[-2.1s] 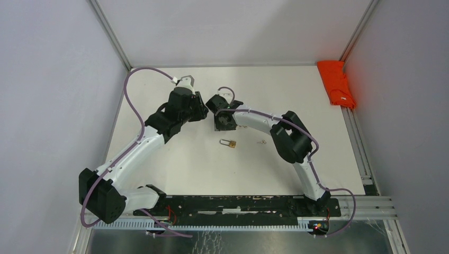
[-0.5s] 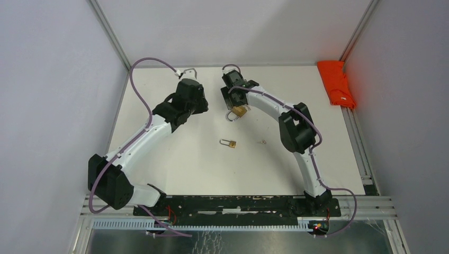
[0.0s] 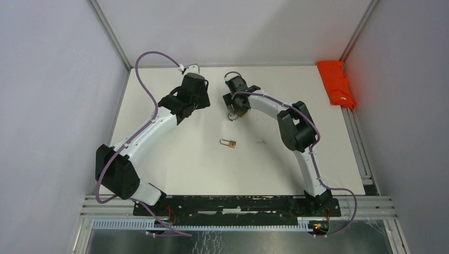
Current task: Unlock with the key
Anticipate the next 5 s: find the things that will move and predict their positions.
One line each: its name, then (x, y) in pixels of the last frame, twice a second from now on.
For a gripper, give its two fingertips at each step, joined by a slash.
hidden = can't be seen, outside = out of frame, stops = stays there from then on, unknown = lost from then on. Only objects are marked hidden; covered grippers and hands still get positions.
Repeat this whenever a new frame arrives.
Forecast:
large brass padlock: (237, 113) (236, 112) (243, 119) (244, 122) (241, 118) (238, 119) (236, 119) (234, 116) (224, 114) stops
robot's left gripper: (201, 101)/(208, 99) (202, 103)/(210, 102) (216, 105)/(221, 104) (229, 107)/(233, 106) (237, 115)/(240, 115) (239, 115)/(242, 115) (242, 117)/(243, 117) (238, 110)/(239, 111) (230, 110)/(231, 111) stops
robot's right gripper: (235, 113)/(248, 107) (238, 113)/(246, 110) (245, 119)/(254, 116) (247, 123)/(256, 119) (243, 116)/(251, 112) (238, 119)/(246, 114) (239, 121)/(247, 115) (246, 97)/(262, 89) (252, 101)/(255, 100) (241, 111)/(242, 109) (239, 111)/(239, 110)

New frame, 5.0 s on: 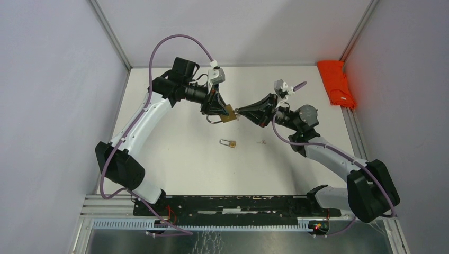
large brass padlock: (222, 114) (222, 114) (222, 114) (221, 113) (220, 111) (223, 113) (228, 116) (231, 120) (234, 124) (233, 129) (233, 129)
robot's left gripper: (229, 112)/(230, 114) (230, 112)/(230, 114) (230, 112)/(230, 114) (230, 109)/(230, 112) (230, 108)/(230, 110) (230, 107)/(231, 110) (234, 109)/(235, 111) (233, 105)/(234, 108) (238, 118)/(239, 121) (238, 126)/(238, 128) (238, 125)/(238, 128)
robot's right gripper: (239, 111)/(239, 109) (237, 110)/(237, 109) (235, 109)/(235, 109) (234, 113)/(234, 108) (234, 109)/(235, 107) (234, 107)/(234, 107) (234, 106)/(234, 106) (233, 108)/(234, 107) (243, 101)/(245, 97) (246, 106)/(248, 103) (244, 121)/(244, 117)

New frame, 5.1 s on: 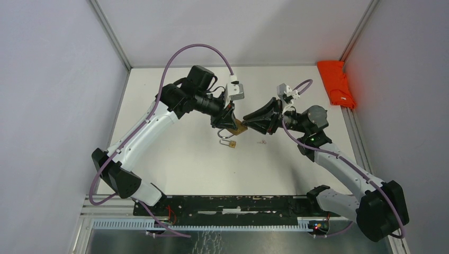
large brass padlock: (233, 129) (232, 128) (231, 128) (227, 123) (224, 120) (223, 119) (226, 120) stops
robot's left gripper: (238, 125)/(238, 128) (238, 125)/(238, 128) (237, 124)/(237, 127) (234, 115)/(235, 118) (232, 111)/(234, 113) (231, 109)/(233, 111) (233, 108)/(235, 110) (242, 109)/(243, 111) (238, 115)/(239, 117) stops
robot's right gripper: (243, 122)/(244, 117) (242, 122)/(243, 117) (241, 120)/(241, 117) (239, 116)/(239, 115) (237, 112)/(237, 112) (236, 108)/(236, 109) (245, 88)/(255, 87) (258, 110)/(267, 106) (250, 115)/(257, 106) (243, 122)/(246, 110) (235, 126)/(235, 114)

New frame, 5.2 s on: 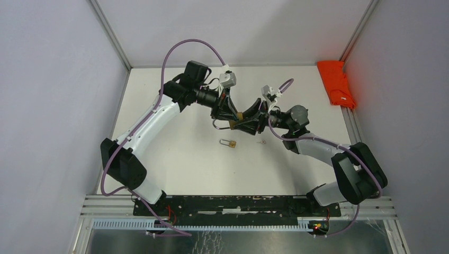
large brass padlock: (229, 121) (228, 119) (235, 141) (240, 157) (240, 157) (240, 157) (240, 157) (239, 158) (240, 158) (247, 159) (249, 159)
small silver key: (262, 142) (262, 142) (262, 142) (260, 142) (253, 143) (247, 144) (246, 144) hidden hidden hidden hidden
robot's left gripper: (240, 118)/(240, 120) (239, 116)/(239, 118) (242, 107)/(242, 110) (231, 92)/(234, 97) (227, 98)/(227, 98) (225, 114)/(225, 114) (227, 128)/(227, 128) (232, 142)/(232, 142) (236, 151)/(236, 151) (241, 156)/(241, 156) (244, 155)/(244, 155)
robot's right gripper: (233, 126)/(233, 120) (232, 124)/(232, 120) (233, 124)/(233, 121) (237, 115)/(238, 112) (241, 142)/(244, 139) (252, 154)/(255, 151) (250, 159)/(253, 155) (247, 158)/(249, 156) (247, 156)/(247, 156) (253, 157)/(253, 157) (245, 159)/(245, 159)

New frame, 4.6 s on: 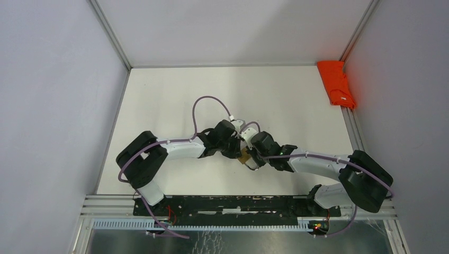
robot's right gripper: (254, 157)/(254, 157) (243, 162)/(243, 162) (253, 162)/(255, 159) (258, 161)/(261, 159) (258, 159)/(258, 159) (254, 157)/(254, 157) (247, 160)/(250, 157) (256, 162)/(260, 159) (256, 159)/(256, 159) (252, 156)/(252, 156) (249, 157)/(252, 155)

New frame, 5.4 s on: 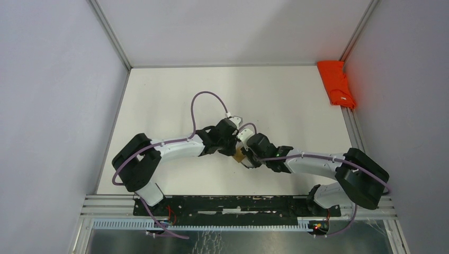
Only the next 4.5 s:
robot's left gripper: (236, 152)/(236, 152) (224, 144)/(224, 144) (215, 139)/(215, 139) (213, 138)/(213, 138) (213, 138)/(213, 138) (213, 138)/(213, 138) (215, 136)/(215, 136) (215, 136)/(215, 136) (216, 131)/(216, 131) (216, 129)/(216, 129)
robot's right gripper: (249, 159)/(252, 156) (249, 159)/(252, 156) (250, 157)/(250, 157) (248, 156)/(248, 156) (246, 156)/(252, 150) (245, 141)/(250, 137) (254, 142)/(255, 141) (253, 136)/(253, 136) (252, 104)/(252, 104) (260, 92)/(260, 92)

